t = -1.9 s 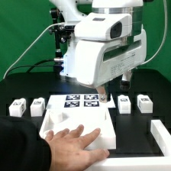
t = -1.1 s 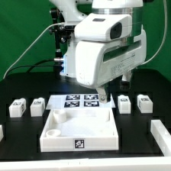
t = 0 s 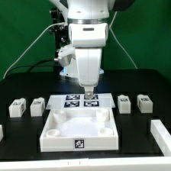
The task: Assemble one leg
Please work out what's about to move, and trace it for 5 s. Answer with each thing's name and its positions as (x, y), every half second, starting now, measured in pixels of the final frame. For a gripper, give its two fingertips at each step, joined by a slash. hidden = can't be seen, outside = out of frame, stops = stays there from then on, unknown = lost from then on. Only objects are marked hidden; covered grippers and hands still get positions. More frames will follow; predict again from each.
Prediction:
white square tabletop: (80, 129) (80, 129) (80, 129) (80, 130) (80, 132) (92, 135) (116, 140) (122, 142) stops
gripper: (89, 96)/(88, 86) (85, 100)/(84, 91) (78, 121)/(78, 110) (78, 118)/(78, 112) (78, 116)/(78, 115) (86, 117)/(86, 116) (111, 124)/(111, 123) (113, 126)/(113, 125) (114, 130)/(112, 122) (114, 132)/(111, 120) (113, 129)/(111, 117)

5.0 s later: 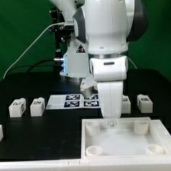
white table leg with tags: (145, 104) (145, 104) (145, 104) (145, 104) (145, 104) (145, 104) (145, 104) (145, 104) (144, 100) (144, 95) (144, 90)
gripper: (113, 129)/(111, 117) (124, 105)/(134, 96) (141, 99)/(164, 93) (141, 100)/(167, 96) (140, 99)/(165, 96) (139, 97)/(162, 96) (140, 100)/(164, 99) (137, 100)/(159, 99) (143, 100)/(153, 99) (143, 100)/(153, 99) (137, 85)/(148, 84)

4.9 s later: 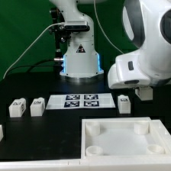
white table leg with tags: (144, 92) (143, 83) (143, 74) (146, 72) (143, 77) (157, 109) (156, 121) (156, 130) (156, 134) stops
gripper: (139, 90)/(149, 89) (135, 76)/(146, 74) (132, 79)/(144, 77) (136, 70)/(150, 68) (133, 75)/(148, 73) (145, 104)/(160, 101) (144, 121)/(159, 118) (145, 130)/(159, 127) (145, 132)/(160, 129) (135, 134)/(168, 128) (135, 134)/(169, 128)

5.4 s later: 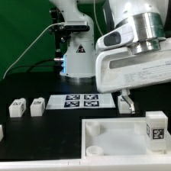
gripper: (139, 113)/outside (140, 113)/outside (139, 118)/outside (141, 113)/outside (135, 122)/(169, 118) (140, 123)/(163, 120) (144, 122)/(160, 120) (149, 121)/(164, 125) (153, 120)/(162, 126) (155, 120)/(163, 129) (143, 119)/outside

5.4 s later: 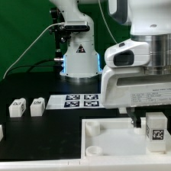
gripper: (141, 126)/outside (150, 128)/(166, 126) (148, 127)/(164, 129) (155, 126)/(164, 132) (153, 124)/(168, 136) (142, 126)/outside (138, 131)/outside (147, 129)/(164, 128) (146, 127)/(159, 132) (149, 125)/(152, 132) (149, 124)/(159, 137)

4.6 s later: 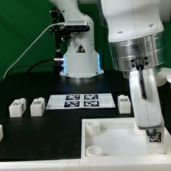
gripper: (150, 125)/(151, 132) (148, 125)/(165, 136) (140, 128)/outside (142, 130)/outside (146, 130)/(163, 130) (148, 129)/(163, 132) (140, 128)/outside (142, 130)/outside (141, 134)/(169, 126) (145, 131)/(162, 129) (141, 129)/(157, 132)

